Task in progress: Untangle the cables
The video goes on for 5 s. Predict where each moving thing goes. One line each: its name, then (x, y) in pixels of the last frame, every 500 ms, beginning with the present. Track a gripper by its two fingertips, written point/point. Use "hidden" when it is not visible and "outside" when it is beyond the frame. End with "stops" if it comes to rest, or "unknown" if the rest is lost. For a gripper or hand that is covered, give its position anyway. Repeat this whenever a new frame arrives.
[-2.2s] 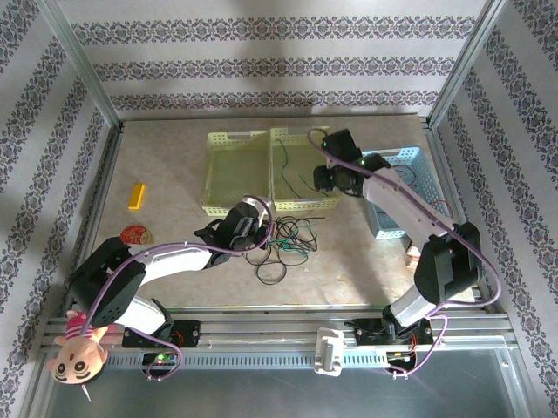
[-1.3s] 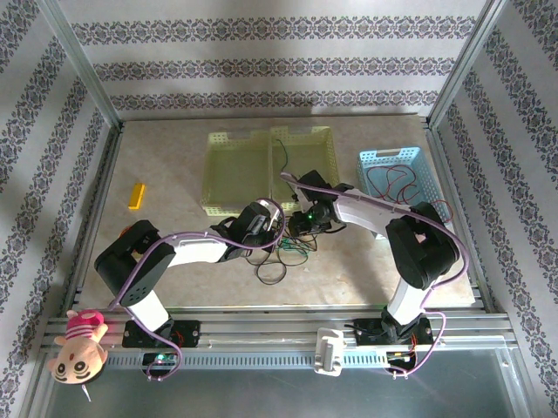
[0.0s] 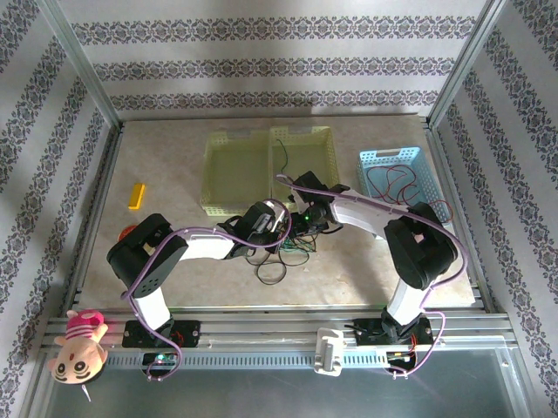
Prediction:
green cable: (294, 241) (293, 242) (292, 242) (291, 243) (290, 245) (289, 245) (290, 244) (297, 238) (312, 224) (328, 210) (320, 213)
green cable: (284, 244) (284, 244) (283, 244) (282, 246) (283, 247) (284, 247) (285, 247) (290, 242) (302, 232) (314, 221) (312, 223)
black cable: (293, 229) (292, 229) (290, 229) (289, 230) (289, 232) (289, 232) (289, 232) (292, 230) (298, 227) (303, 224) (304, 223)
robot's left gripper: (282, 236)/(282, 236) (281, 236)/(281, 236) (279, 236)/(279, 236) (270, 239)/(274, 241) (270, 237)/(277, 240) (277, 235)/(281, 237) (282, 233)/(282, 233) (284, 233)/(284, 233) (285, 232)/(285, 232) (281, 235)/(285, 237) (303, 229)/(313, 239)
robot's right gripper: (292, 233)/(302, 231) (288, 229)/(297, 228) (287, 227)/(295, 226) (283, 233)/(292, 230) (300, 242)/(309, 239) (303, 250)/(313, 247) (304, 249)/(313, 246) (309, 242)/(309, 242) (340, 217)/(340, 217) (350, 217)/(350, 217) (332, 223)/(332, 223)

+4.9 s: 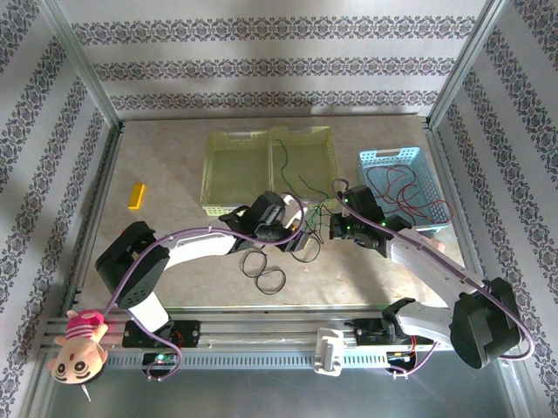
green cable: (319, 214) (324, 201) (324, 202) (322, 203) (321, 203) (320, 204) (336, 203) (351, 202) (354, 194) (321, 166) (308, 180)
green cable: (312, 225) (315, 212) (313, 211) (311, 211) (310, 212) (307, 212) (298, 212) (289, 211) (283, 211) stops
black cable: (304, 224) (303, 221) (300, 219) (300, 220) (301, 222) (300, 224) (293, 225) (286, 226) (281, 226) stops
robot's left gripper: (296, 229)/(306, 239) (313, 234)/(316, 237) (306, 227)/(306, 227) (272, 218)/(272, 218) (264, 243)/(282, 257) (296, 219)/(310, 230) (309, 224)/(309, 224) (291, 222)/(291, 222) (278, 222)/(278, 222) stops
robot's right gripper: (334, 224)/(334, 224) (329, 215)/(329, 215) (337, 216)/(337, 216) (350, 220)/(350, 220) (347, 218)/(347, 218) (333, 217)/(333, 217) (331, 217)/(331, 217) (365, 217)/(365, 217) (378, 209)/(378, 210) (331, 174)/(337, 176) (287, 197)/(297, 199)

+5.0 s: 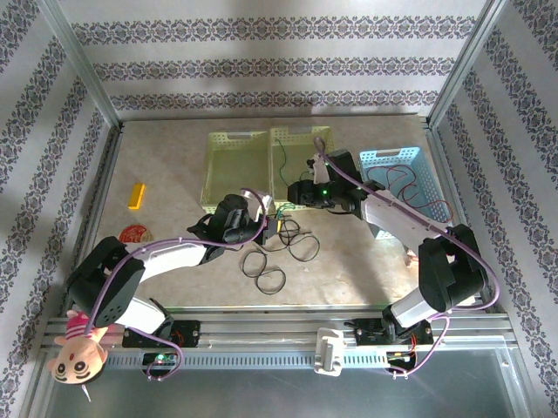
green cable: (282, 212) (282, 210) (286, 206) (308, 197) (312, 196) (319, 190) (316, 183) stops
black cable: (281, 226) (281, 226) (282, 226) (290, 221) (286, 222) (277, 223) (271, 219) (264, 190) (246, 130) (242, 145) (238, 161)
robot's left gripper: (278, 223)/(279, 223) (279, 220)/(279, 220) (278, 220)/(279, 221) (272, 226)/(272, 226) (265, 217)/(265, 217) (254, 221)/(254, 221) (264, 219)/(264, 219) (264, 182)/(264, 182) (239, 123)/(239, 123) (241, 172)/(269, 181) (239, 250)/(262, 266)
robot's right gripper: (287, 196)/(297, 198) (288, 204)/(296, 206) (290, 202)/(290, 202) (322, 194)/(322, 194) (330, 204)/(330, 204) (372, 203)/(372, 203) (320, 167)/(330, 171) (332, 188)/(344, 192) (336, 186)/(348, 190) (326, 194)/(338, 196) (329, 198)/(341, 200)

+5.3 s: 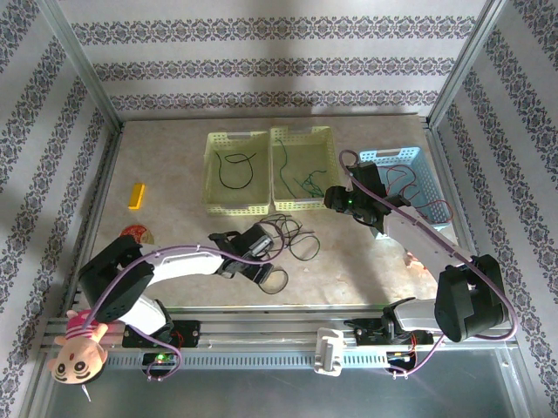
black cable: (266, 273) (276, 284) (266, 257) (248, 171) (255, 174) (257, 171) (251, 155) (248, 175) (249, 182) stops
black cable: (276, 233) (276, 233) (276, 233) (275, 231) (274, 230) (274, 230) (274, 230) (274, 230) (274, 230) (274, 230) (279, 220)
robot's left gripper: (241, 256)/(263, 271) (266, 264)/(266, 264) (266, 236)/(266, 236) (214, 123)/(214, 123) (224, 129)/(224, 129) (244, 147)/(244, 147) (226, 111)/(226, 111) (222, 145)/(228, 144) (243, 191)/(267, 198) (253, 221)/(269, 229) (278, 219)/(278, 219)

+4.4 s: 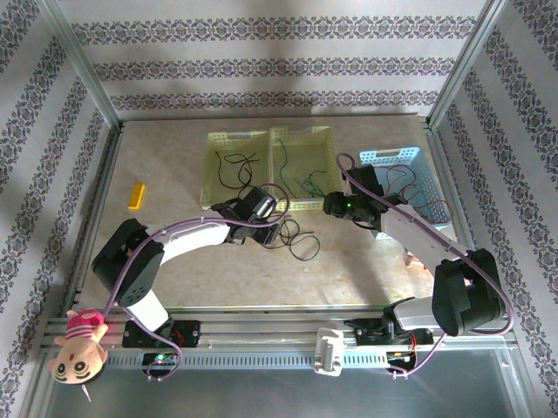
black cable: (274, 230) (276, 232) (293, 174) (242, 146) (245, 183) stops
black cable: (298, 239) (298, 239) (298, 239) (298, 239) (298, 239) (298, 239) (299, 239) (306, 245) (270, 198) (234, 151) (245, 175)
robot's left gripper: (254, 222)/(272, 231) (273, 225)/(273, 225) (274, 176)/(274, 176) (231, 144)/(231, 144) (227, 165)/(251, 164) (284, 243)/(299, 256) (288, 243)/(297, 252) (298, 240)/(298, 240) (265, 157)/(265, 157) (229, 133)/(240, 132) (190, 158)/(222, 153)
robot's right gripper: (328, 205)/(339, 208) (328, 204)/(340, 207) (329, 204)/(341, 206) (325, 206)/(336, 208) (314, 215)/(326, 215) (328, 213)/(340, 215) (329, 215)/(341, 217) (333, 213)/(345, 215) (338, 212)/(350, 215) (337, 211)/(349, 214) (352, 202)/(364, 206)

